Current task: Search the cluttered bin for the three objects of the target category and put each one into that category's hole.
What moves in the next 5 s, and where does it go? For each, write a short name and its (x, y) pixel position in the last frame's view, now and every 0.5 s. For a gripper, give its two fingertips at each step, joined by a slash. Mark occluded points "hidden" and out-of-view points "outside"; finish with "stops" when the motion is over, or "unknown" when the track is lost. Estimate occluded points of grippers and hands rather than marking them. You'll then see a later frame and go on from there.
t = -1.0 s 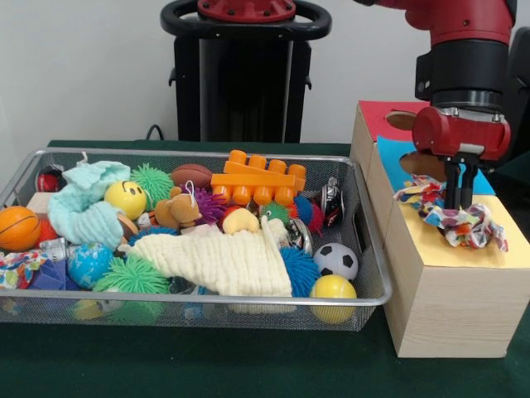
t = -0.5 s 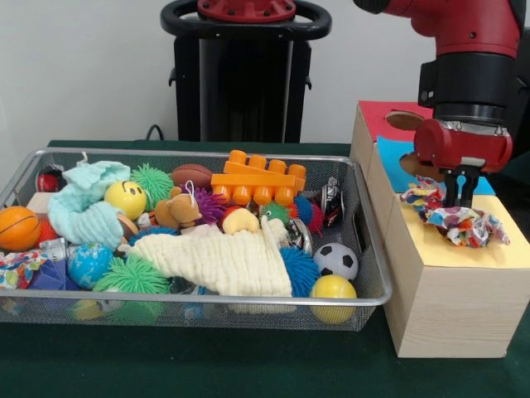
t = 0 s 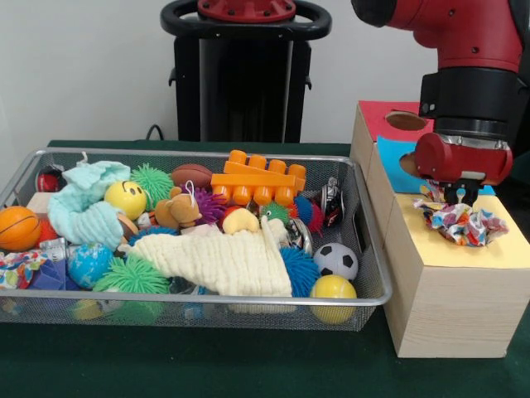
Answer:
gripper: (450, 239)/(450, 239) (447, 250)/(447, 250) (446, 254)/(446, 254) (447, 255)/(447, 255) (449, 257)/(449, 257) (450, 261)/(450, 261) (451, 260)/(451, 260) (449, 260)/(449, 260) (453, 253)/(453, 253) (456, 250)/(456, 250) (466, 249)/(447, 251)

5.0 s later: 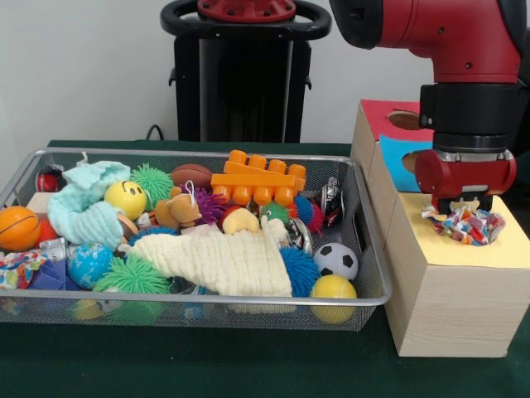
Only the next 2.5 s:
gripper: (466, 249)/(447, 251) (466, 249)/(447, 251) (463, 243)/(443, 245) (470, 220)/(448, 222) (480, 214)/(452, 217) (480, 211)/(452, 215)

